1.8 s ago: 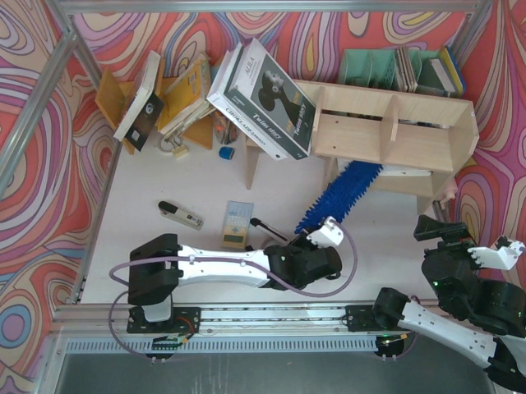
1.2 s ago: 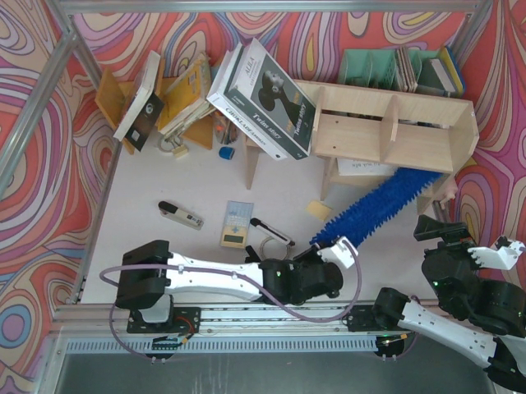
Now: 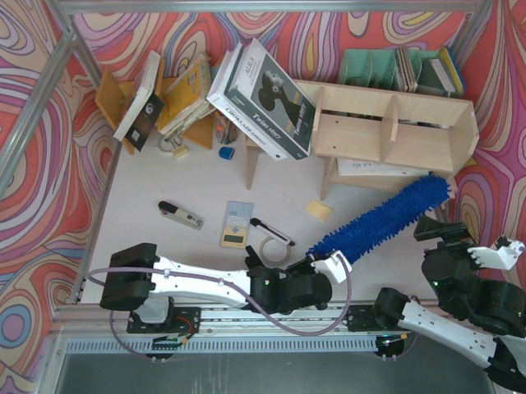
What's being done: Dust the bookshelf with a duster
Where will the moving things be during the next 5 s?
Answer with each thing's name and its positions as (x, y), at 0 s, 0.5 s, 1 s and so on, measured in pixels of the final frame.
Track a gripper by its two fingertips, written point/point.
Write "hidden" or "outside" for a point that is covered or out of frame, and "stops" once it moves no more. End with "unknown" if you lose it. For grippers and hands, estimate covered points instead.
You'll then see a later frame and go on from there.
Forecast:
blue microfiber duster: (373, 227) (356, 235) (352, 237) (370, 225) (345, 219) (326, 217) (317, 216) (314, 218) (310, 220) stops
robot's left gripper: (310, 260)/(315, 268) (294, 270)/(298, 277) (290, 263)/(294, 270) (317, 256)/(321, 263) (308, 253)/(313, 259) (279, 252)/(286, 257) (283, 254)/(289, 260) (280, 254)/(287, 259) (274, 260)/(280, 265) (276, 257)/(282, 262) (272, 266)/(278, 272)

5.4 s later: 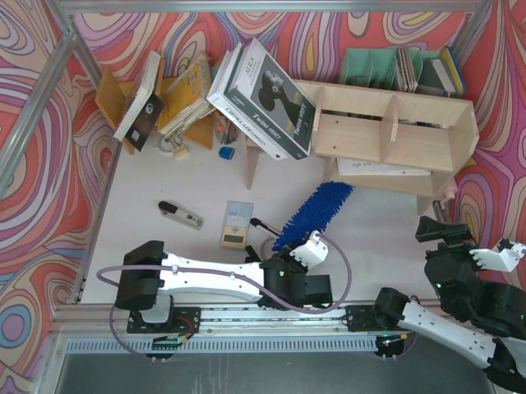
blue microfiber duster: (309, 220) (328, 221) (359, 224) (369, 220) (367, 216) (369, 214) (370, 214) (371, 223) (371, 227) (373, 233) (376, 240)
robot's left gripper: (276, 255)/(283, 260) (290, 256)/(296, 261) (315, 256)/(320, 263) (321, 253)/(326, 259) (321, 249)/(326, 255) (329, 246)/(334, 252) (325, 245)/(330, 252) (323, 256)/(328, 263) (321, 259)/(325, 267) (320, 265)/(324, 272) (329, 262)/(333, 270)

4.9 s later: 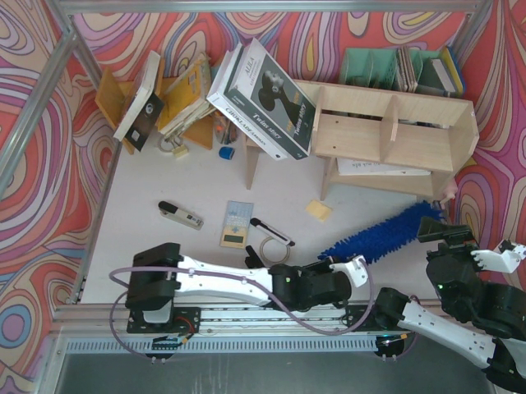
blue microfiber duster: (376, 240) (375, 239) (375, 238) (376, 231) (344, 231) (299, 225) (278, 221) (272, 233) (275, 231) (264, 226) (280, 225)
robot's left gripper: (323, 264)/(327, 272) (330, 242)/(334, 250) (321, 258)/(324, 266) (323, 245)/(328, 253) (289, 261)/(293, 269) (244, 264)/(249, 272) (223, 263)/(230, 270) (224, 279)/(230, 286) (230, 277)/(237, 283) (225, 274)/(232, 279) (245, 271)/(252, 276)

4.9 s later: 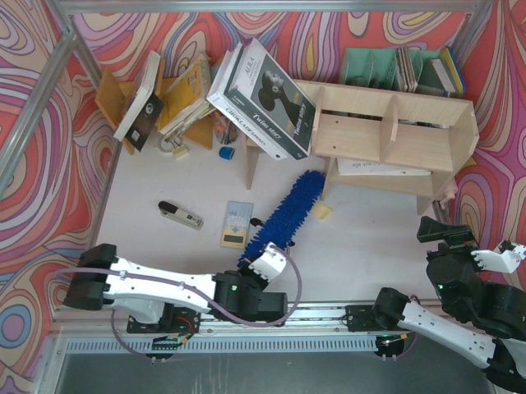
blue microfiber duster: (279, 225) (289, 223) (290, 210) (293, 205) (290, 188) (294, 182) (293, 179) (282, 176) (257, 172) stops
robot's left gripper: (244, 270)/(251, 276) (262, 270)/(268, 275) (261, 246)/(269, 251) (265, 252)/(272, 257) (264, 232)/(272, 237) (267, 229)/(274, 233) (280, 230)/(288, 234) (255, 221)/(263, 224) (231, 219)/(240, 221) (242, 223)/(251, 225) (240, 222)/(249, 223)
robot's right gripper: (426, 218)/(441, 241) (426, 219)/(441, 241) (426, 219)/(441, 241) (427, 219)/(441, 241) (427, 219)/(442, 241) (428, 219)/(442, 241) (425, 220)/(439, 242) (411, 219)/(428, 240) (374, 221)/(398, 236) (358, 219)/(385, 231) (357, 219)/(384, 230)

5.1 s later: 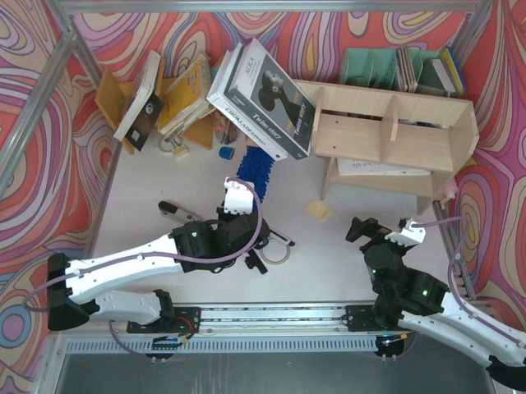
blue microfiber duster: (256, 168) (264, 172) (269, 175) (270, 180) (254, 177) (250, 182) (252, 184) (251, 181) (253, 184) (249, 173) (260, 170)
robot's left gripper: (237, 221)/(245, 222) (246, 226)/(254, 228) (247, 225)/(255, 227) (243, 234)/(251, 237) (231, 234)/(239, 236) (227, 228)/(236, 230) (232, 244)/(239, 247) (222, 221)/(230, 223) (229, 245)/(237, 247) (225, 221)/(233, 223) (231, 215)/(240, 219)

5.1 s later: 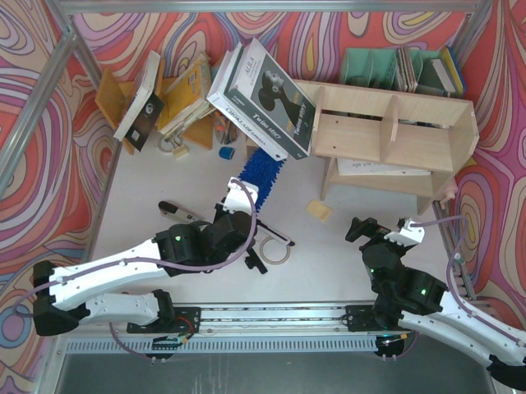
blue microfiber duster: (261, 170) (300, 175) (304, 181) (304, 184) (300, 176) (298, 175) (295, 175) (257, 174) (248, 179) (254, 189) (262, 182)
robot's left gripper: (235, 215)/(243, 219) (273, 221)/(281, 225) (279, 234)/(286, 238) (277, 237)/(284, 241) (281, 232)/(289, 235) (277, 247)/(284, 251) (266, 222)/(275, 226) (229, 218)/(237, 220) (224, 229)/(232, 232) (231, 245)/(239, 248) (239, 234)/(247, 237)

